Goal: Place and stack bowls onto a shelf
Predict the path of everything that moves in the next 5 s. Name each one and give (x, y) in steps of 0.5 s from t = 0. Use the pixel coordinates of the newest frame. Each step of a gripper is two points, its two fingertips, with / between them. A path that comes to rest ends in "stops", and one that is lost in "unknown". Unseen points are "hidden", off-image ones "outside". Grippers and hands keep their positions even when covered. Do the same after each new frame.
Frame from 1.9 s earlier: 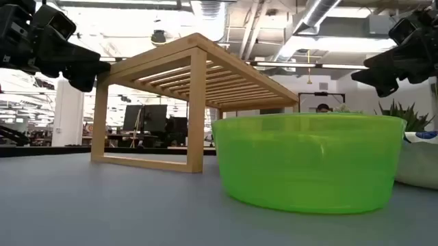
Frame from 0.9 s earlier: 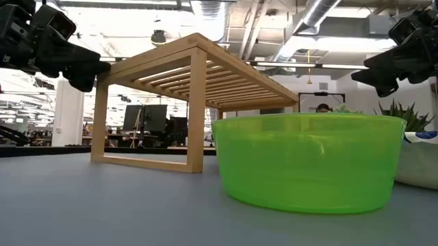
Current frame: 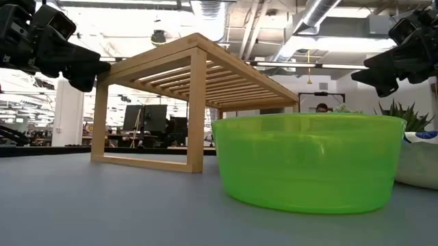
robot's left gripper: (110, 66)/(102, 57) (109, 67)/(102, 54) (115, 57)/(112, 41) (109, 8)/outside outside outside outside outside outside outside outside
robot's right gripper: (364, 64)/(352, 77) (364, 64)/(352, 77) (352, 72)/(345, 79) (351, 21)/(344, 46) outside (392, 39)/(385, 53) outside/(420, 85) outside/(428, 106) outside/(431, 134) outside/(426, 148) outside

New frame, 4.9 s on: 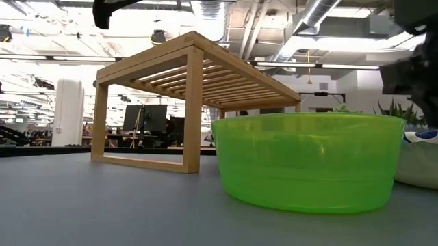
patterned paper bowl: (413, 142) (361, 107) (309, 72) (257, 37) (250, 70) (252, 79) (253, 83) stops
robot's left gripper: outside outside (143, 1)/outside (142, 5)/outside (142, 11)/outside (142, 11)/outside (142, 11)/outside (141, 15)/outside (141, 17)/outside stops
robot's right gripper: outside (433, 46)/(432, 47) outside (274, 44)/(274, 44) (265, 72)/(265, 72) (267, 77)/(263, 75) (279, 38)/(271, 40) (342, 39)/(328, 50) (339, 113)/(321, 114) (324, 141)/(308, 138) (321, 153)/(312, 149)

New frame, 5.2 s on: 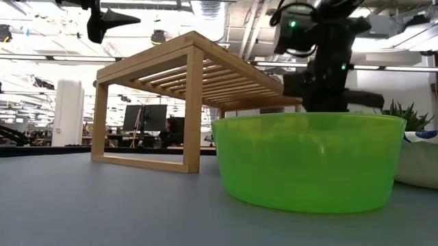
patterned paper bowl: hidden (354, 60) (330, 59) (289, 58) (249, 56) (253, 64) (255, 67) (255, 69) (254, 74) stops
robot's left gripper: (141, 20)/outside (140, 23)/outside (140, 23)/outside (140, 23)/outside (140, 24)/outside (140, 24)/outside (140, 24)/outside (139, 28)/(143, 3) (139, 29)/(143, 3) (138, 30)/(143, 5) (136, 36)/(142, 12)
robot's right gripper: (317, 140)/(316, 140) (387, 81)/(386, 81) outside (269, 15)/(269, 15) (266, 57)/(266, 57) (269, 60)/(268, 59) (272, 56)/(266, 51) (268, 46)/(267, 45) (264, 50)/(263, 50) (325, 39)/(323, 43) (336, 97)/(334, 108)

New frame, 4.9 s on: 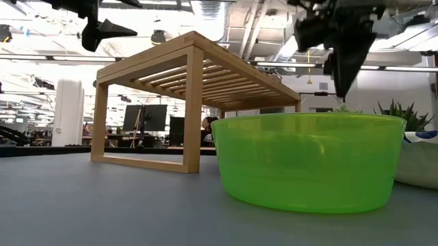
patterned paper bowl: hidden hidden hidden hidden hidden (324, 133) (338, 72) (294, 9) (256, 43) (252, 69) (252, 73)
robot's left gripper: (137, 34)/(142, 9) (134, 42)/(140, 18) stops
robot's right gripper: (344, 87)/(340, 97) (317, 123)/(323, 134) (310, 131)/(317, 140) (305, 141)/(313, 149) (305, 143)/(307, 145) (306, 130)/(307, 131) (354, 79)/(354, 79) (308, 1)/(308, 1) (271, 39)/(271, 40) (272, 63)/(273, 65) (265, 66)/(268, 71)

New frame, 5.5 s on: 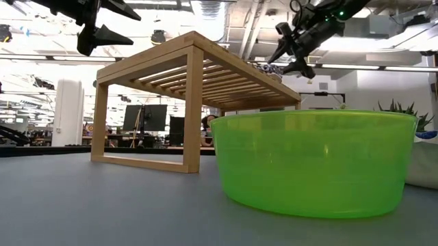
patterned paper bowl: (426, 160) (426, 160) (426, 160) (426, 160) (425, 160) (407, 114) (333, 4) (264, 24) (249, 59) (251, 69) (253, 70)
robot's right gripper: (266, 62)/(273, 74) (302, 62)/(310, 71) (372, 65)/(372, 79) (417, 119)/(406, 129) (426, 155)/(413, 162) (411, 135)/(410, 136) (337, 19)/(337, 19) (284, 33)/(284, 34) (269, 63)/(270, 64) (266, 64)/(269, 68) (275, 57)/(282, 65)

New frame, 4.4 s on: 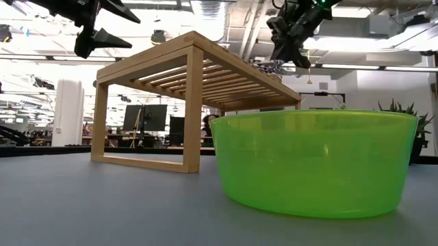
small blue bowl: hidden hidden hidden hidden hidden hidden hidden (386, 90) (283, 17) (232, 10) (221, 32)
robot's left gripper: (132, 45)/(140, 23) (132, 45)/(140, 23) (131, 47)/(139, 26) (130, 49)/(139, 28) (129, 51)/(138, 30) (129, 51)/(138, 30) (129, 51)/(138, 30) (129, 52)/(138, 30) (128, 53)/(137, 33) (125, 58)/(135, 38) (124, 60)/(135, 40)
robot's right gripper: (267, 65)/(270, 68) (266, 60)/(273, 69) (327, 35)/(332, 44) outside outside outside outside (396, 96)/(396, 96) outside outside (227, 53)/(226, 53)

